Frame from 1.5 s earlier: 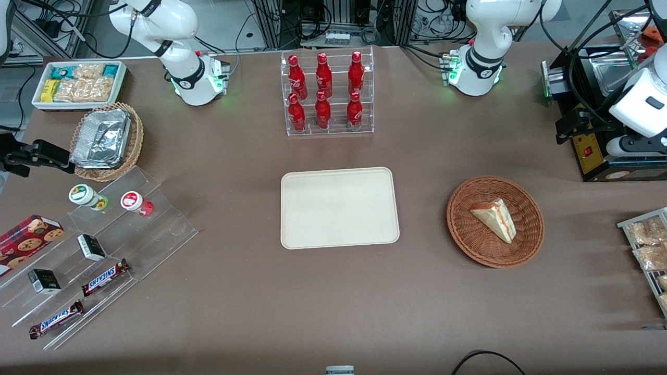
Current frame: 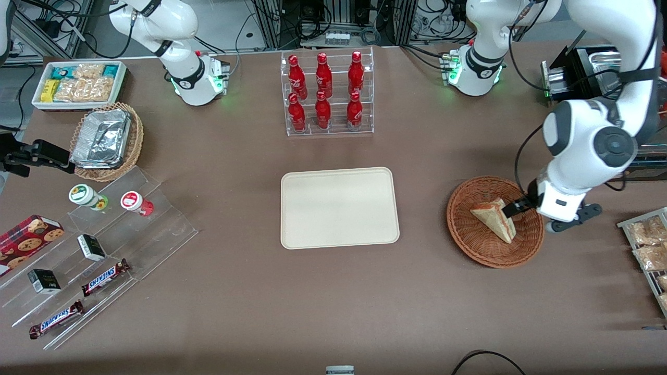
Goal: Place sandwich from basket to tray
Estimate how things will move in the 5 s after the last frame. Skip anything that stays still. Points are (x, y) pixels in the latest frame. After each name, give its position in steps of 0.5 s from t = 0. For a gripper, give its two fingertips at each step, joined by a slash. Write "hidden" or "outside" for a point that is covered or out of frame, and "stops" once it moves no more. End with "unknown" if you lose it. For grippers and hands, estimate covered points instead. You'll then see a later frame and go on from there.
wrapped triangular sandwich: (496, 219) (496, 219) (496, 219) (491, 219) (472, 219) (453, 220) (414, 217) (356, 213) (344, 208) (338, 204) (338, 204)
gripper: (508, 215)/(535, 202) (487, 213)/(511, 199) (486, 213)/(509, 199) (489, 213)/(504, 203) (495, 212)/(501, 208) (474, 207)/(479, 205) (402, 199)/(407, 198) (352, 196)/(357, 195) (336, 191)/(341, 191) (332, 192)/(344, 191) (334, 198)/(365, 193)

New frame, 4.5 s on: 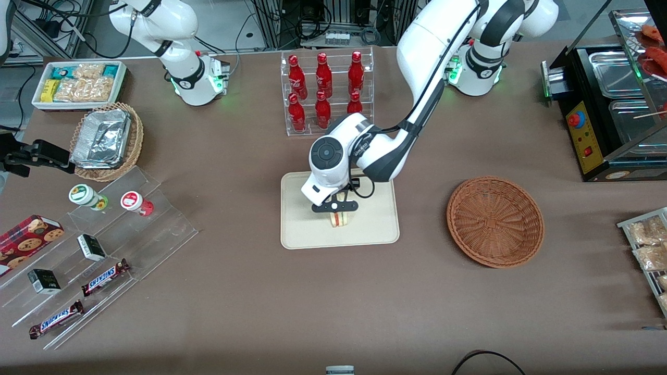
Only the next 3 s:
gripper: (331, 192)/(344, 191) (337, 198)/(368, 192) (407, 191)/(444, 183) (479, 179)/(519, 175) (531, 157)/(571, 155) (546, 144)/(588, 141) (542, 149)/(585, 147)

